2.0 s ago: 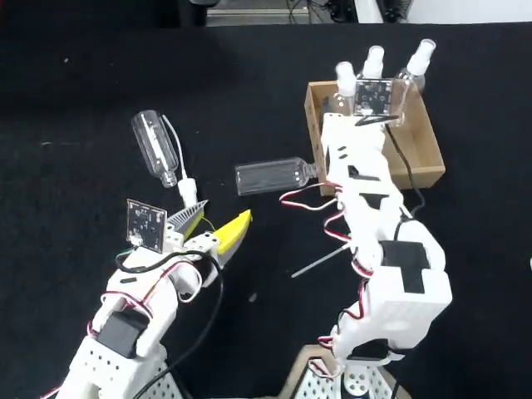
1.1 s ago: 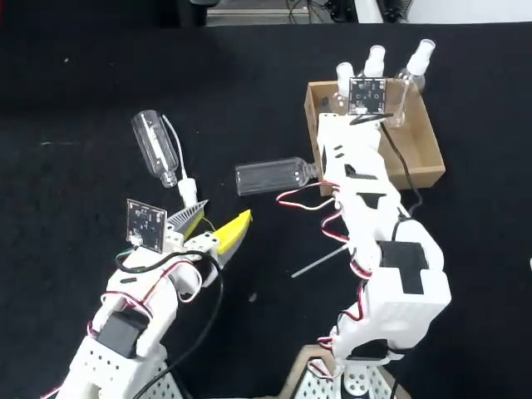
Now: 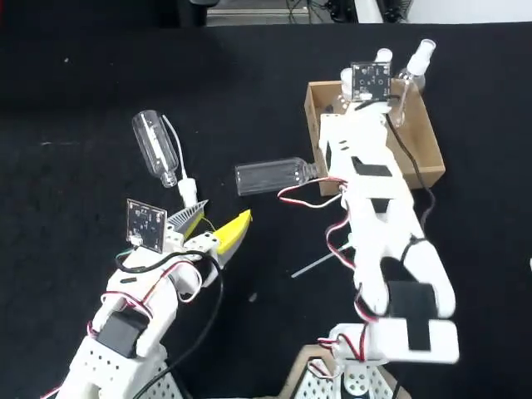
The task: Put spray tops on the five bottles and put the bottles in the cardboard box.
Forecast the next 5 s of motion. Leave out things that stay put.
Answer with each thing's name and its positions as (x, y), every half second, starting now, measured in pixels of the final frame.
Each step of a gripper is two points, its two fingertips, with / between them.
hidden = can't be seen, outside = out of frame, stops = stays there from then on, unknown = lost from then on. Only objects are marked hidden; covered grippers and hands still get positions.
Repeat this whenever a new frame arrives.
clear bottle with white spray top: (343, 111) (340, 108) (340, 108) (340, 108) (337, 101) (334, 96) (334, 95) (332, 90) stops
left gripper: (208, 200)/(250, 210) (208, 200)/(250, 210) (208, 200)/(250, 210) (208, 200)/(250, 210) (208, 200)/(250, 210) (208, 200)/(250, 210) (208, 200)/(250, 210) (208, 200)/(250, 210) (208, 201)/(249, 211) (206, 210)/(248, 220) (189, 213)/(230, 224)
right gripper: (327, 107)/(364, 110) (349, 133)/(381, 133) (348, 134)/(378, 134) (348, 135)/(375, 135) (346, 132)/(373, 132) (346, 127)/(372, 127) (344, 123)/(371, 126) (339, 118)/(366, 121) (353, 125)/(382, 129) (337, 160)/(367, 156) (287, 185)/(318, 175)

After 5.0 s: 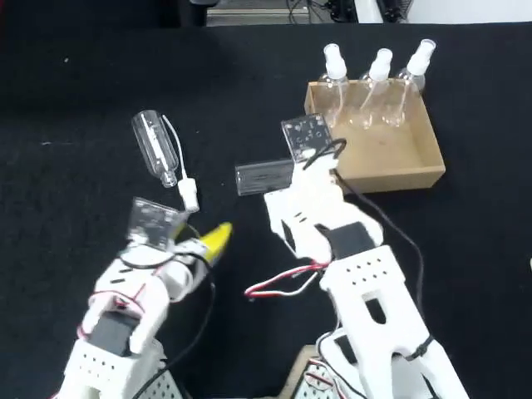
clear plastic bottle: (155, 146) (155, 146) (155, 146) (155, 146) (154, 147) (152, 149) (140, 162) (150, 174) (193, 234) (227, 282) (224, 293)
left gripper: (189, 213)/(230, 224) (133, 187)/(178, 186) (124, 179)/(171, 178) (115, 155)/(163, 150) (124, 140)/(171, 132) (131, 145)/(173, 134) (125, 156)/(157, 154) (137, 161)/(170, 170) (183, 221)/(208, 246) (227, 270)/(240, 302) (204, 259)/(226, 286)
right gripper: (287, 185)/(318, 175) (267, 189)/(299, 176) (245, 191)/(280, 177) (245, 192)/(280, 178) (244, 194)/(279, 179) (244, 194)/(279, 179) (244, 195)/(279, 180) (283, 198)/(316, 185) (392, 218)/(428, 209) (391, 234)/(425, 221) (382, 239)/(416, 223)

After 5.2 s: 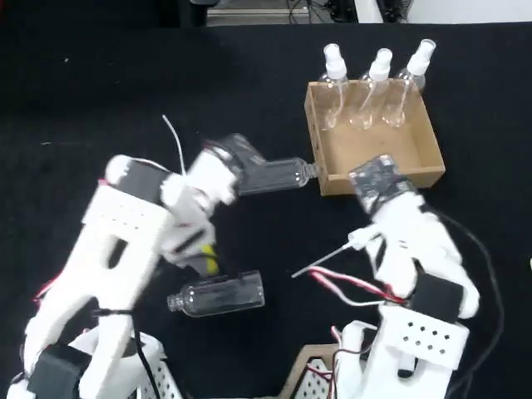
clear plastic bottle: (219, 294) (219, 294) (219, 294) (216, 291) (213, 284) (271, 234) (377, 232) (388, 234) stops
white spray top with tube: (185, 180) (185, 180) (185, 180) (185, 180) (185, 180) (185, 180) (185, 180) (186, 181) (193, 183) (214, 193) (219, 195)
left gripper: (189, 248)/(216, 273) (81, 248)/(119, 236) (31, 262)/(63, 240) (15, 270)/(44, 247) (12, 273)/(41, 250) (46, 251)/(79, 235) (122, 208)/(161, 212) (139, 175)/(176, 182) (150, 176)/(186, 185) (159, 215)/(196, 225) (177, 212)/(212, 222)
right gripper: (378, 239)/(411, 223) (281, 275)/(295, 244) (224, 304)/(226, 268) (210, 309)/(212, 274) (208, 301)/(213, 269) (256, 244)/(282, 221) (360, 235)/(397, 223) (372, 237)/(408, 224) stops

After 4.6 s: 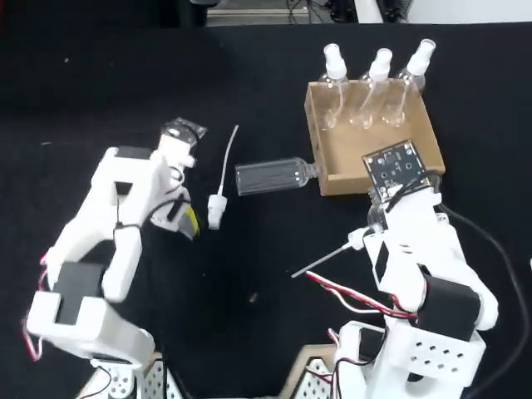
white spray top with tube: (219, 195) (219, 195) (207, 183) (201, 173) (204, 169) (204, 167) (204, 168) (203, 155) (203, 138) (203, 121) (205, 121)
left gripper: (160, 224)/(198, 235) (181, 209)/(216, 219) (151, 195)/(187, 200) (127, 176)/(163, 175) (118, 180)/(160, 169) (135, 172)/(175, 164) (140, 172)/(180, 164) (144, 158)/(180, 145) (148, 138)/(179, 119) (152, 119)/(178, 94) (177, 133)/(204, 111)

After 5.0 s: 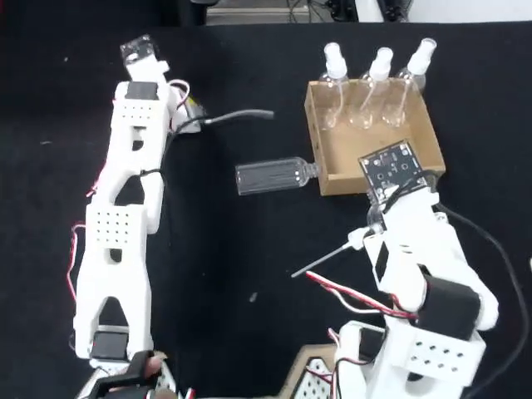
white spray top with tube: (205, 121) (201, 122) (199, 123) (199, 123) (199, 126) (195, 129) (177, 149) (158, 169) (150, 187) (156, 203) (154, 213)
left gripper: (177, 133)/(204, 111) (171, 134)/(197, 119) (161, 130)/(186, 115) (158, 127)/(183, 102) (174, 138)/(199, 108) (175, 138)/(194, 113) (160, 148)/(181, 130) (145, 158)/(168, 148) (136, 173)/(162, 164) (137, 193)/(166, 180) (136, 201)/(164, 190)

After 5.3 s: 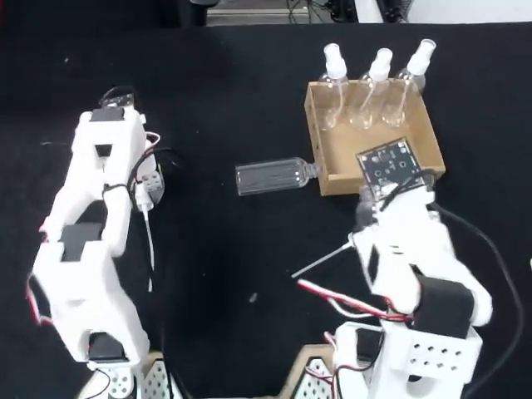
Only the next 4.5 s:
clear plastic bottle: (377, 230) (301, 194) (267, 179) (269, 184) (274, 186) (274, 186) (274, 186) (274, 186) (274, 186) (345, 174)
white spray top with tube: (145, 214) (128, 163) (121, 73) (206, 57) (232, 76) (233, 96) (243, 119) (263, 144) (268, 150) (344, 131)
left gripper: (136, 196)/(158, 190) (118, 134)/(142, 129) (103, 59)/(137, 55) (183, 44)/(229, 45) (209, 62)/(258, 66) (211, 82)/(259, 88) (219, 101)/(274, 114) (238, 119)/(310, 144) (203, 102)/(278, 113) (140, 119)/(214, 116)
right gripper: (359, 231)/(396, 219) (278, 195)/(319, 182) (240, 173)/(284, 160) (241, 172)/(288, 162) (247, 177)/(294, 162) (247, 177)/(294, 162) (247, 177)/(294, 162) (247, 177)/(294, 162) (247, 177)/(294, 162) (319, 158)/(369, 155)

